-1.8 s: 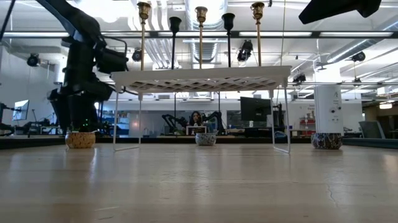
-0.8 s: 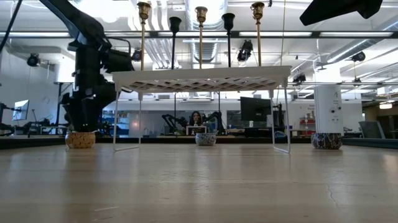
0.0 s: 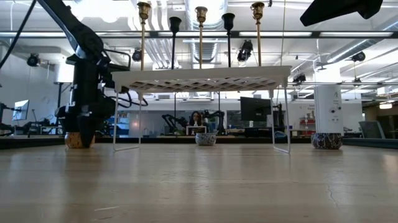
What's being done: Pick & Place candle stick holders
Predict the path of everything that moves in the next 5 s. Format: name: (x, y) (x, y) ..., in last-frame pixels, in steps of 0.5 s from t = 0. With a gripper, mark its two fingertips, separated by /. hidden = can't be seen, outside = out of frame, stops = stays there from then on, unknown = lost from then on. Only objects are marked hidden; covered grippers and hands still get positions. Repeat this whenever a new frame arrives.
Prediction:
orange mosaic candle holder: (80, 140) (80, 140) (80, 139) (69, 100) (58, 61) (72, 21) (82, 9) (87, 8) (89, 10) (92, 12) (98, 9)
robot's left gripper: (77, 145)/(89, 147) (79, 145)/(89, 147) (78, 143)/(87, 145) (69, 111)/(78, 112) (54, 70)/(63, 67) (74, 33)/(81, 18) (92, 25)/(96, 8) (91, 24)/(94, 7) (96, 31)/(101, 15) (94, 29)/(102, 14) (91, 29)/(100, 14)
robot's right gripper: (301, 23)/(302, 24) (301, 23)/(302, 24) (301, 23)/(302, 24) (301, 22)/(302, 24) (301, 22)/(302, 23) (300, 20)/(301, 22) outside outside stops

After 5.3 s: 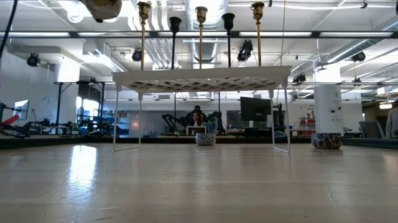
orange mosaic candle holder: (103, 5) (141, 6) (150, 7) (159, 7) (160, 18) (160, 35) (164, 34) (169, 34) stops
robot's left gripper: (104, 25)/(116, 9) (140, 25)/(151, 10) (161, 23)/(154, 8) (174, 22)/(152, 16) (175, 33)/(148, 31) (177, 48)/(146, 50) (181, 44)/(149, 49) (188, 44)/(157, 48) stops

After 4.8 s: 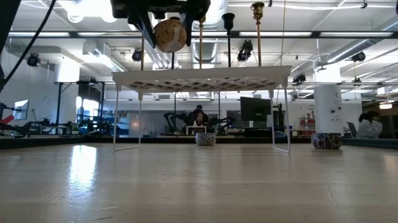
orange mosaic candle holder: (170, 36) (167, 36) (164, 40) (163, 46) (166, 53) (170, 61) (170, 64) (171, 66) stops
robot's left gripper: (187, 47)/(158, 50) (184, 47)/(154, 51) (178, 53)/(148, 56) (180, 60)/(150, 63) (182, 60)/(154, 63) (184, 72)/(156, 74) (185, 74)/(157, 76) (185, 79)/(158, 81) (188, 79)/(160, 81) stops

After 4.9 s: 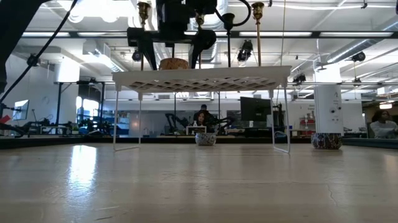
robot's left gripper: (190, 78)/(158, 80) (191, 75)/(158, 76) (193, 69)/(160, 72) (192, 63)/(160, 66) (200, 50)/(165, 56) (225, 17)/(192, 25) outside outside outside outside (89, 29)/(51, 11)
robot's right gripper: outside outside outside outside outside outside outside outside outside outside (368, 43)/(369, 45)

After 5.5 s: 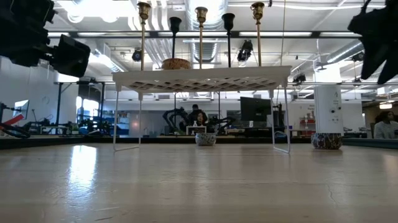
robot's right gripper: (367, 79)/(382, 83) (339, 90)/(355, 93) (337, 108)/(342, 105) (332, 114)/(345, 111) (322, 113)/(337, 114) (315, 111)/(331, 113) (326, 131)/(341, 128) (319, 138)/(331, 134) (319, 145)/(331, 141) (319, 150)/(329, 145) (322, 148)/(332, 146)

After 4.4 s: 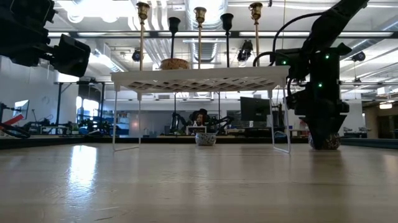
dark mosaic candle holder: (325, 141) (332, 140) (336, 133) (335, 107) (318, 53) (284, 9) (267, 0) (265, 0) (267, 0) stops
robot's left gripper: (84, 51)/(46, 38) (84, 51)/(46, 38) (84, 52)/(46, 38) (84, 52)/(46, 38) (84, 52)/(46, 38) (83, 52)/(46, 39) (83, 53)/(46, 39) (83, 53)/(45, 40) (88, 55)/(53, 43) (112, 66)/(106, 61) (112, 67)/(106, 63)
robot's right gripper: (319, 150)/(329, 145) (321, 149)/(330, 146) (335, 144)/(344, 141) (328, 114)/(341, 120) (317, 58)/(323, 76) outside/(276, 17) outside outside/(257, 1) outside/(260, 3) outside/(259, 4) outside/(261, 5)

